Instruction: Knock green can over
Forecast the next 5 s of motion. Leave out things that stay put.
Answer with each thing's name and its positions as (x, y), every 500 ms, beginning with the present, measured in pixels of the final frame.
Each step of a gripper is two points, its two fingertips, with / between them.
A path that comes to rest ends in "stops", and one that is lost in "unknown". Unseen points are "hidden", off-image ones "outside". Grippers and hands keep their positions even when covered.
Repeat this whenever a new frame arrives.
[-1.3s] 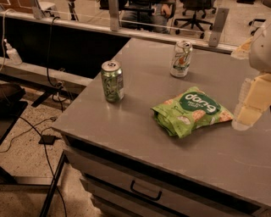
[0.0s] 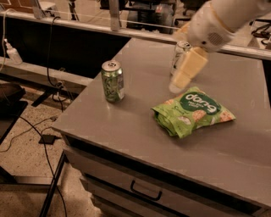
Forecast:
green soda can: (113, 82) (113, 82) (113, 82) (113, 82) (113, 82) (113, 82) (113, 82) (113, 82) (113, 80) (115, 78) (120, 65)
robot gripper: (174, 90)/(173, 37) (159, 87)/(160, 38) (144, 85)/(146, 39) (130, 85)/(136, 41) (116, 87)/(132, 45) (107, 88)/(128, 46) (103, 92)/(126, 50) (101, 95)/(122, 57) (101, 90)/(118, 61) (104, 83)/(116, 64) (111, 70)/(121, 54)

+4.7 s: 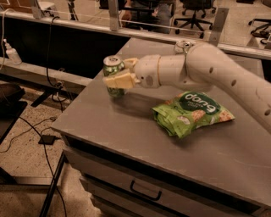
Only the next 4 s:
green soda can: (115, 77) (122, 61) (128, 49) (131, 60) (135, 76) (135, 84) (134, 92) stops
robot gripper: (105, 81)/(116, 65) (113, 67)/(122, 51) (119, 57)/(125, 43) (124, 68)/(129, 53) (130, 86)/(133, 70) (129, 96)/(132, 76) (129, 106)/(131, 82) (143, 107)/(141, 75) (157, 108)/(150, 67)

